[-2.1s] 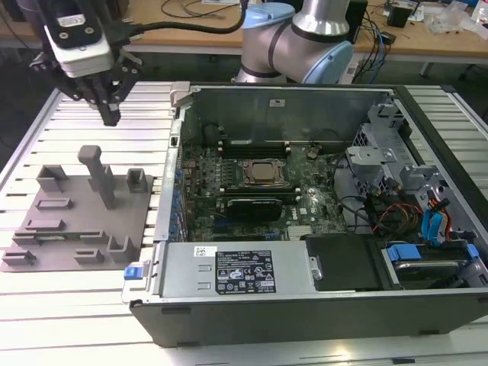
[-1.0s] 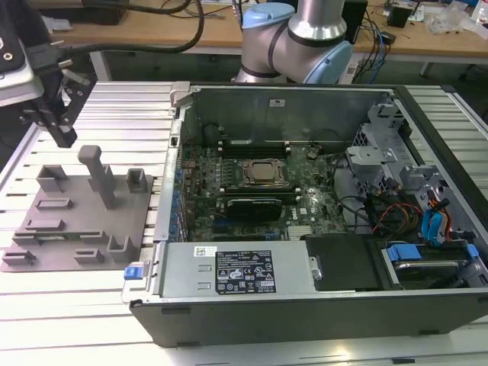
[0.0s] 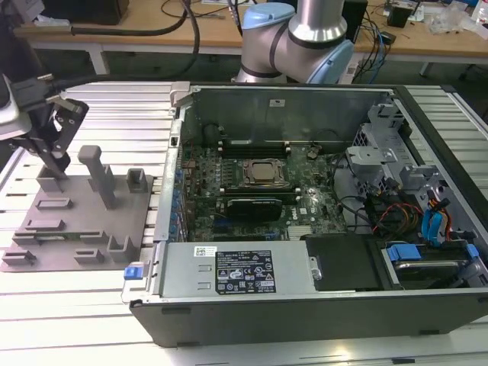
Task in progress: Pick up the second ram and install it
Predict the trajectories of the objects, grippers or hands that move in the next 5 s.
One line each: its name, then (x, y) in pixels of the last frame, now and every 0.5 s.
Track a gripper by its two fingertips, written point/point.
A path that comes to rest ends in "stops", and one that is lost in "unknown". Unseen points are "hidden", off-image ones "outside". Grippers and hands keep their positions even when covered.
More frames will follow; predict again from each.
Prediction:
black two-finger gripper: (56, 172)/(63, 171) (47, 176)/(54, 174) (41, 179)/(48, 178) (36, 183)/(43, 182) (31, 185)/(38, 184) stops

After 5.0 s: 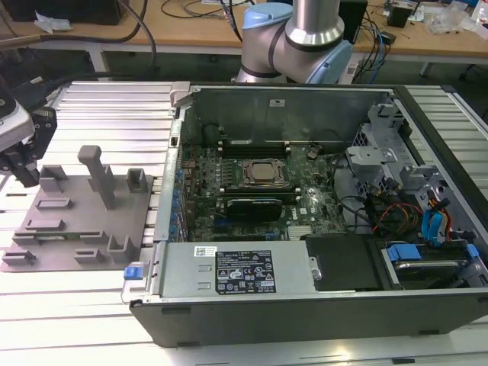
black two-finger gripper: (28, 187)/(34, 184) (28, 187)/(34, 184) (28, 187)/(34, 183) (28, 187)/(34, 183) (27, 187)/(33, 183) (27, 187)/(33, 183) (26, 187)/(32, 183) (26, 188)/(31, 183) (24, 188)/(28, 183) (22, 188)/(25, 184) (21, 188)/(23, 184)

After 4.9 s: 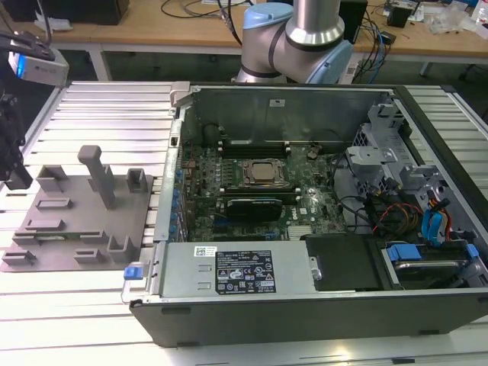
black two-finger gripper: (21, 188)/(23, 184) (21, 189)/(24, 184) (22, 189)/(24, 184) (21, 191)/(27, 181) (20, 196)/(31, 177) (22, 199)/(33, 180) (26, 204)/(37, 185) (30, 208)/(40, 190) (32, 211)/(43, 193) (36, 216)/(46, 197) (40, 219)/(49, 201)

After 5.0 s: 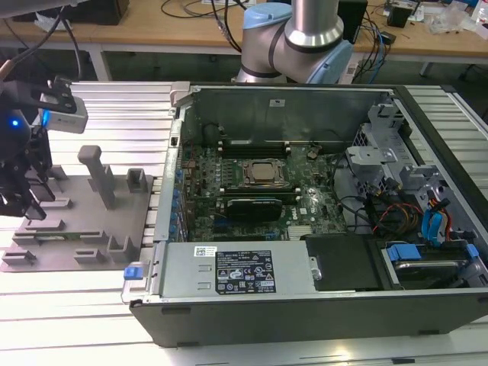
black two-finger gripper: (40, 219)/(49, 201) (43, 222)/(52, 204) (45, 225)/(55, 207) (48, 228)/(57, 211) (51, 231)/(59, 213) (53, 233)/(61, 216) (55, 235)/(62, 219) (56, 237)/(63, 221) (57, 239)/(64, 223) (57, 241)/(64, 225) (57, 243)/(64, 228)

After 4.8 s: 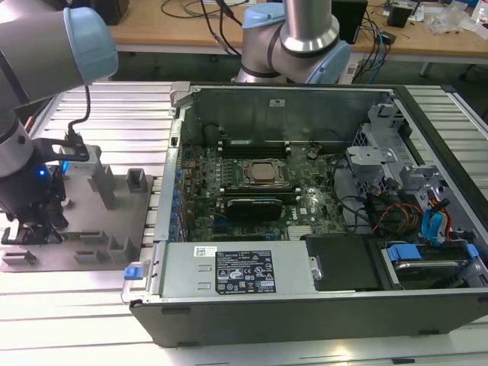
green RAM stick: (59, 238) (59, 238) (59, 238) (59, 239) (59, 239) (57, 237) (55, 234) (52, 232) (50, 229) (47, 225) (44, 221)
black two-finger gripper: (56, 242)/(63, 226) (59, 244)/(65, 229) (61, 243)/(65, 233) (62, 240)/(63, 236) (62, 240)/(63, 236) (60, 238)/(62, 234) (59, 236)/(60, 232) (56, 233)/(58, 229) (54, 230)/(56, 226) (51, 226)/(53, 223) (48, 222)/(50, 219)

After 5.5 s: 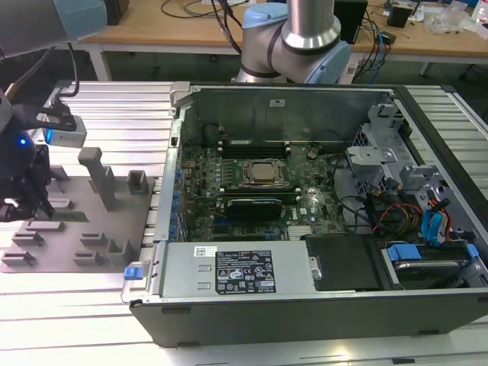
green RAM stick: (40, 217) (33, 205) (29, 199) (26, 194) (23, 188) (19, 180) (15, 171) (12, 162) (9, 152) (7, 143) (6, 137)
black two-finger gripper: (44, 218)/(47, 214) (35, 208)/(38, 203) (30, 202)/(32, 197) (26, 196)/(28, 191) (21, 190)/(24, 186) (16, 182)/(18, 178) (9, 174)/(12, 170) outside outside outside outside

